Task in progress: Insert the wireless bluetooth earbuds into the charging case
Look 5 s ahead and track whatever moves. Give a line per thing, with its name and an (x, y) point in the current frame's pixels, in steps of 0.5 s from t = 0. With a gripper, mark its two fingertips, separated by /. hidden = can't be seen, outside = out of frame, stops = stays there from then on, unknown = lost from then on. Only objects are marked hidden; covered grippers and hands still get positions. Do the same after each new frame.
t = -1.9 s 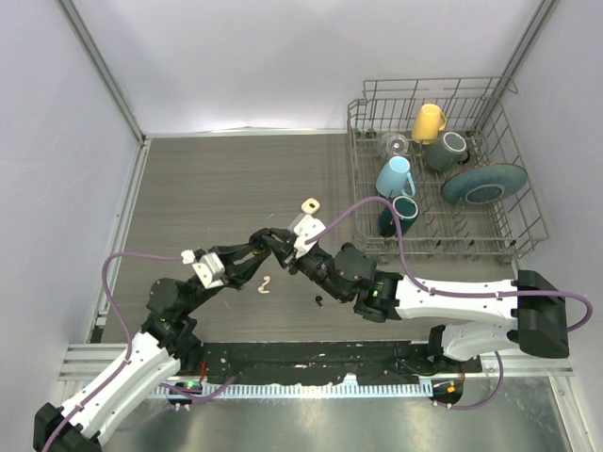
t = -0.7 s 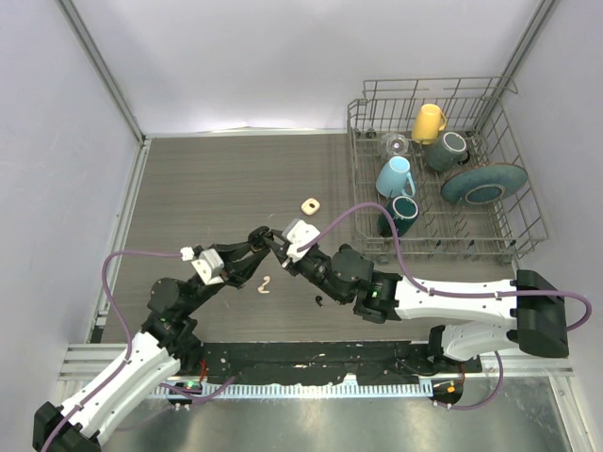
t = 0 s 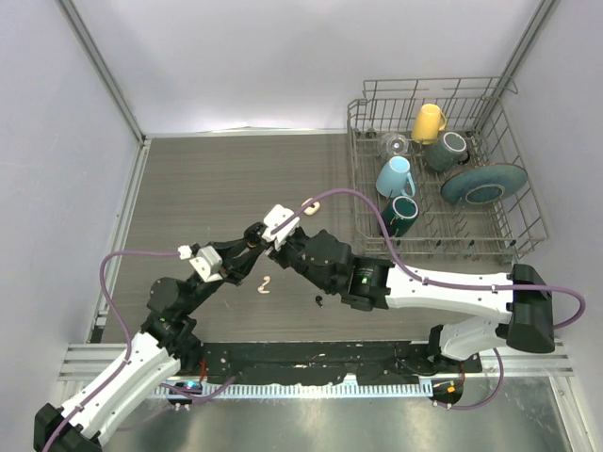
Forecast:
black charging case: (253, 235) (253, 236) (253, 236) (248, 234) (243, 232) (237, 236) stops
robot's left gripper: (260, 237)/(266, 244) (258, 237)/(264, 243) (258, 237)/(264, 243) (254, 233)/(260, 240) (248, 231)/(254, 238) (240, 237)/(246, 244) stops
robot's right gripper: (258, 234)/(263, 227) (258, 236)/(263, 230) (246, 247)/(269, 223) (256, 213)/(291, 193) (310, 220)/(341, 217) (300, 276)/(328, 272) (312, 292)/(331, 290) (313, 297)/(328, 295) (315, 297)/(324, 296) (316, 296)/(322, 295) (317, 291)/(326, 293)

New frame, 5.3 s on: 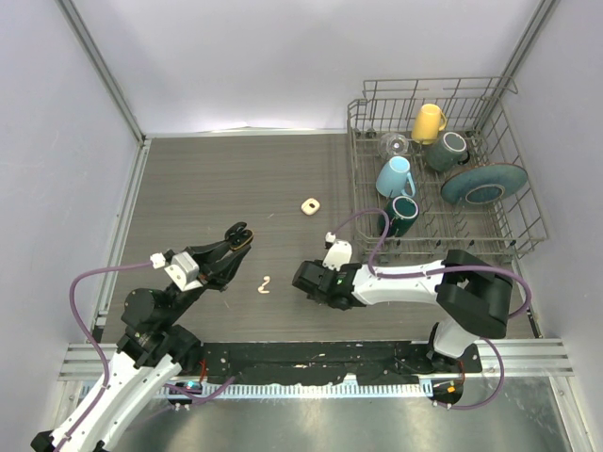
black charging case: (239, 236) (239, 236) (239, 236) (239, 236) (239, 236) (239, 236) (240, 235) (243, 234) (248, 234) (253, 236) (254, 238)
robot's left gripper: (242, 236)/(249, 243) (242, 236)/(249, 243) (242, 236)/(249, 243) (242, 236)/(249, 243) (242, 236)/(249, 243) (242, 236)/(249, 243) (244, 236)/(250, 243) (246, 235)/(252, 241) (252, 235)/(258, 241) (256, 237)/(261, 244) (259, 240)/(264, 247)
robot's right gripper: (316, 289)/(328, 292) (318, 291)/(327, 291) (317, 294)/(327, 295) (318, 295)/(327, 296) (319, 295)/(326, 296) (319, 295)/(326, 296) (318, 288)/(324, 288) (321, 258)/(327, 259) (302, 242)/(309, 241) (271, 242)/(277, 238) (254, 240)/(260, 235)

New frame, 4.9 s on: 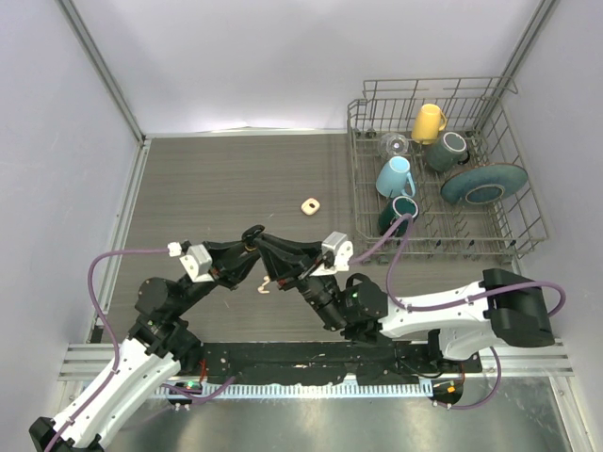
robot's right gripper: (256, 239)/(262, 234) (249, 236)/(255, 231) (249, 235)/(255, 231) (251, 241)/(257, 237) (250, 245)/(256, 240) (253, 247)/(258, 243) (250, 244)/(257, 240) (248, 244)/(265, 234) (248, 233)/(269, 221) (276, 184)/(303, 180) (290, 209)/(315, 205)

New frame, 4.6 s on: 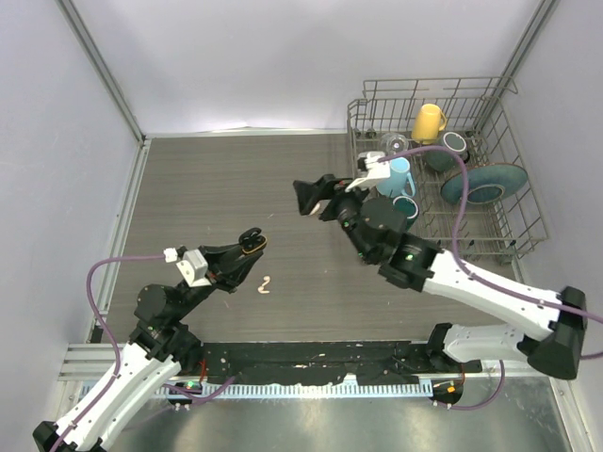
black charging case: (253, 241) (253, 244) (257, 247) (263, 250) (265, 252) (269, 240) (266, 231) (262, 234) (264, 241) (264, 245) (263, 246)
robot's left gripper: (256, 242)/(261, 249) (258, 245)/(263, 252) (260, 248)/(265, 256) (265, 251)/(269, 259) (266, 251)/(270, 259) (261, 239)/(266, 244) (268, 231)/(273, 233) (260, 235)/(264, 234) (265, 242)/(268, 239) (265, 247)/(268, 244) (265, 248)/(268, 245)
robot's right gripper: (295, 183)/(325, 180) (290, 215)/(313, 210) (274, 222)/(297, 216) (267, 230)/(289, 221) (265, 239)/(284, 227) (287, 218)/(314, 211) (316, 207)/(344, 203) (321, 208)/(349, 203) (320, 209)/(348, 203) stops

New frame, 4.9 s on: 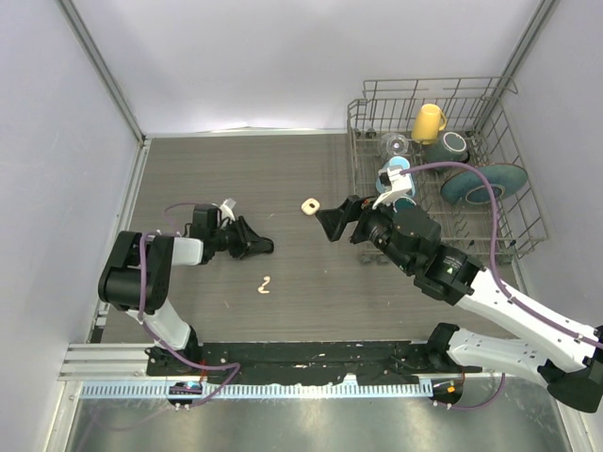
robot's left gripper: (265, 248)/(269, 245) (256, 250)/(262, 246) (249, 246)/(261, 239) (229, 235)/(246, 228) (214, 207)/(240, 205) (205, 216)/(235, 214) (193, 229)/(225, 224) (189, 230)/(222, 224) stops
robot's right gripper: (318, 212)/(346, 206) (316, 214)/(344, 207) (316, 214)/(344, 207) (316, 214)/(345, 207) (311, 212)/(342, 208) (284, 205)/(316, 206) (283, 189)/(309, 199) (295, 189)/(316, 202) (302, 197)/(322, 208) (306, 199)/(323, 210) (307, 202)/(321, 211)

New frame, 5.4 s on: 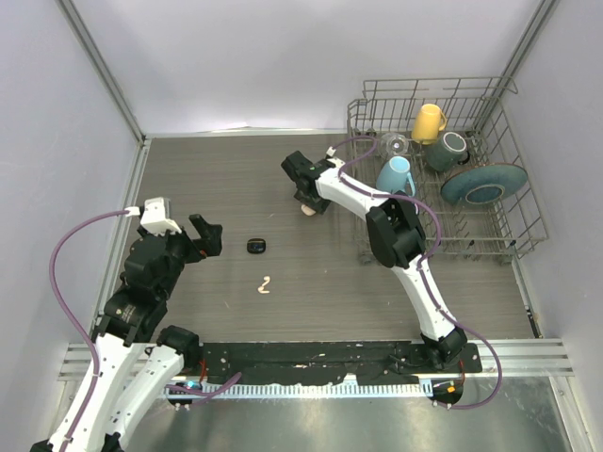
cream charging case: (310, 205) (304, 211) (288, 198) (305, 202) (319, 206) (325, 208) (324, 210) (321, 210) (318, 207) (317, 205) (315, 203)
robot's left gripper: (186, 231)/(220, 225) (187, 231)/(220, 225) (186, 232)/(220, 225) (208, 230)/(238, 229) (246, 234)/(273, 238) (288, 228)/(318, 244) (295, 212)/(326, 234) (303, 205)/(335, 226) (304, 196)/(334, 211) (307, 197)/(330, 207) (312, 200)/(324, 205)
robot's right gripper: (307, 202)/(320, 210) (300, 208)/(314, 216) (282, 183)/(296, 189) (306, 191)/(318, 199) (317, 195)/(328, 203) (324, 197)/(333, 207) (323, 197)/(330, 208) (320, 197)/(327, 208) (319, 195)/(324, 206) stops

